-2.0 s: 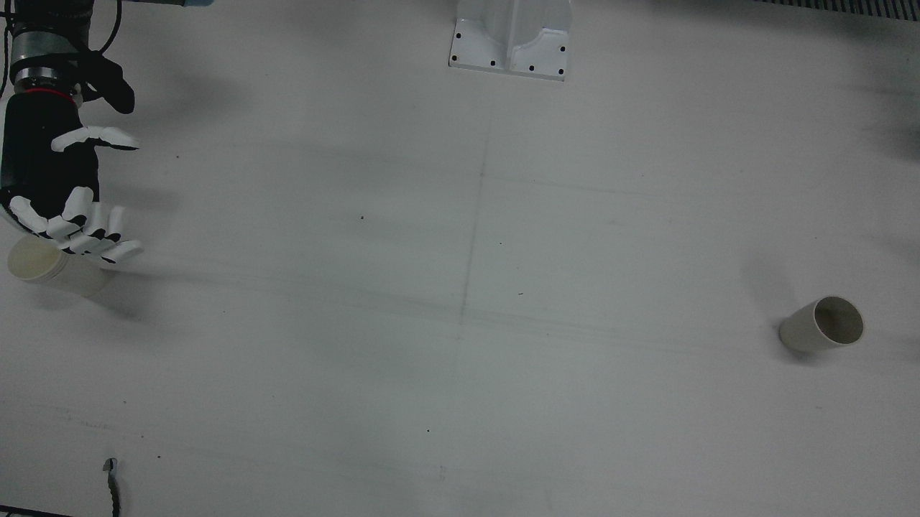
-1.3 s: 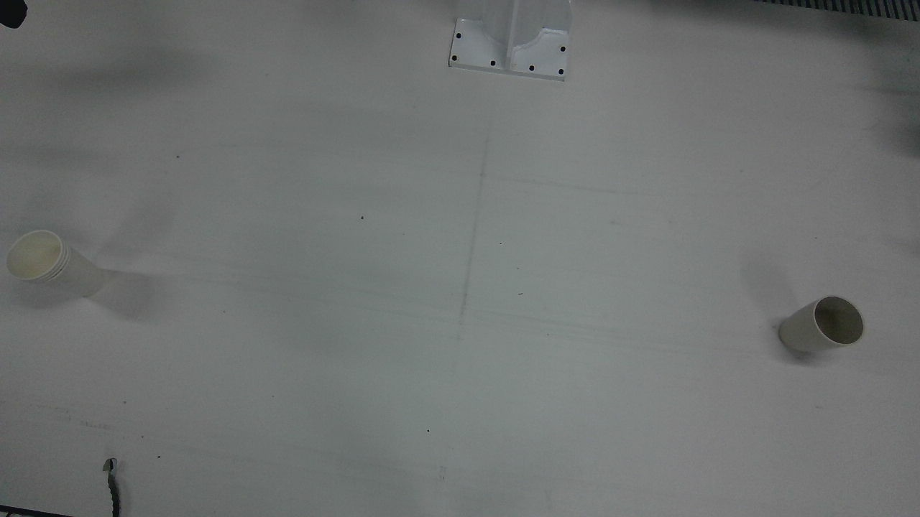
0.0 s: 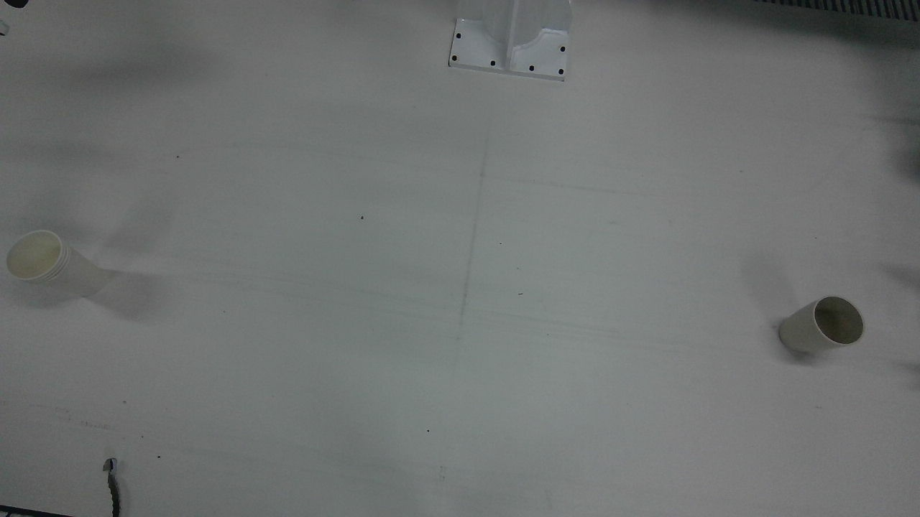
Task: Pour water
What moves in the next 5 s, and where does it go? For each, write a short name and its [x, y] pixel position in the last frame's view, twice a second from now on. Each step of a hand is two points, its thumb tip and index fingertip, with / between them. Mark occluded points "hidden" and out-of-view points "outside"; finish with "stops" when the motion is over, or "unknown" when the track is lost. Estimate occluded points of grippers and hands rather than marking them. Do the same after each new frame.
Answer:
right robot hand: outside outside [877, 280]/[916, 379] [868, 272]/[900, 376] [852, 265]/[875, 373] [829, 266]/[847, 370] [813, 267]/[827, 358] [797, 268]/[808, 346] [787, 273]/[796, 339] [788, 287]/[798, 345] [789, 301]/[800, 351]

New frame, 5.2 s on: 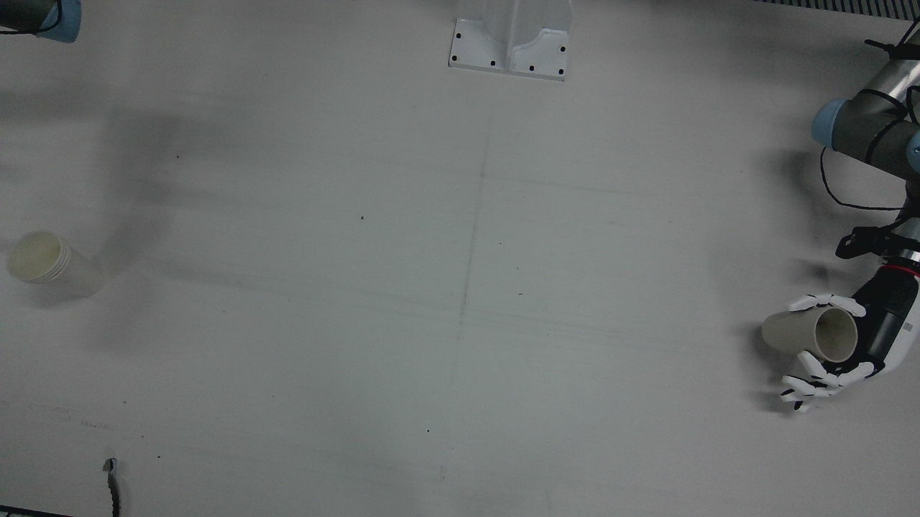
stack of white paper cups: [55, 266] [55, 266] [55, 266] [55, 266] [53, 264] [54, 266] [57, 268] [62, 269] [67, 270] [60, 255] [47, 233]
single paper cup: [809, 333] [809, 330] [808, 326] [811, 326] [813, 324] [814, 321] [816, 319] [817, 318] [819, 318] [820, 310] [821, 299]
left robot hand: outside outside [60, 200]/[11, 276] [63, 202]/[11, 277] [47, 209]/[2, 283] [46, 219]/[3, 302] [56, 227]/[13, 313] [76, 232]/[33, 309] [95, 237]/[53, 304] [96, 233]/[52, 287] [88, 225]/[40, 261]
right robot hand: [789, 307]/[801, 353] [788, 305]/[801, 351] [788, 302]/[801, 348] [791, 300]/[803, 346] [793, 298]/[806, 344] [794, 294]/[807, 341] [796, 291]/[809, 339] [798, 291]/[810, 338] [800, 290]/[812, 338] [800, 282]/[813, 330] [800, 270]/[815, 319]

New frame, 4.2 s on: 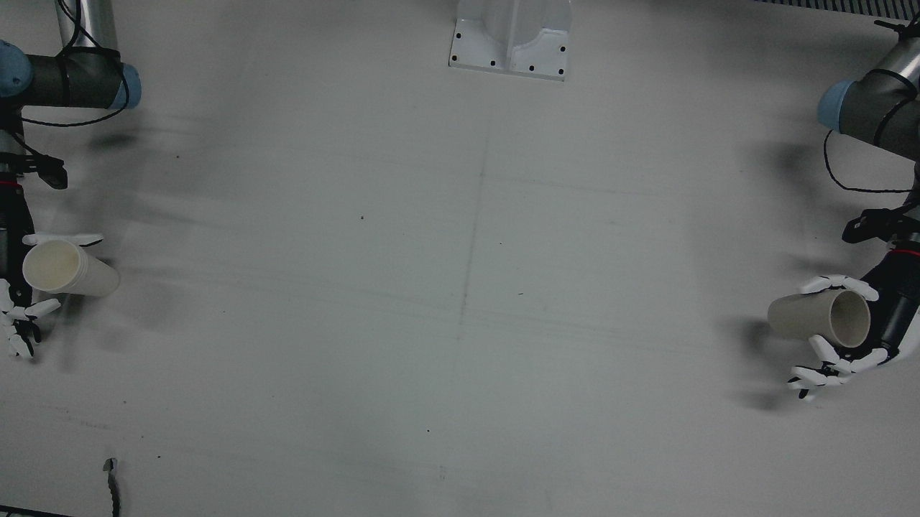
stack of white paper cups: [69, 270] [56, 248] [42, 225] [29, 203] [14, 195] [170, 182] [362, 167] hidden hidden hidden [3, 266]
single paper cup: [819, 317] [820, 306] [821, 295] [822, 285] [743, 266] [656, 232] [568, 195] [604, 199] [760, 242] [878, 280] [832, 295]
left robot hand: [102, 238]/[60, 303] [93, 230]/[48, 278] [85, 222]/[36, 253] [76, 214]/[23, 227] [65, 208]/[18, 237] [204, 200]/[185, 237] [373, 191]/[387, 235] outside outside outside outside
right robot hand: [801, 290]/[812, 337] [800, 278]/[814, 326] [800, 266]/[815, 315] [799, 254]/[816, 303] [720, 233]/[724, 282] [643, 197]/[628, 247] [567, 157]/[533, 209] [605, 162]/[575, 212] [754, 210]/[752, 258] [864, 251]/[884, 297] [806, 267]/[821, 309]

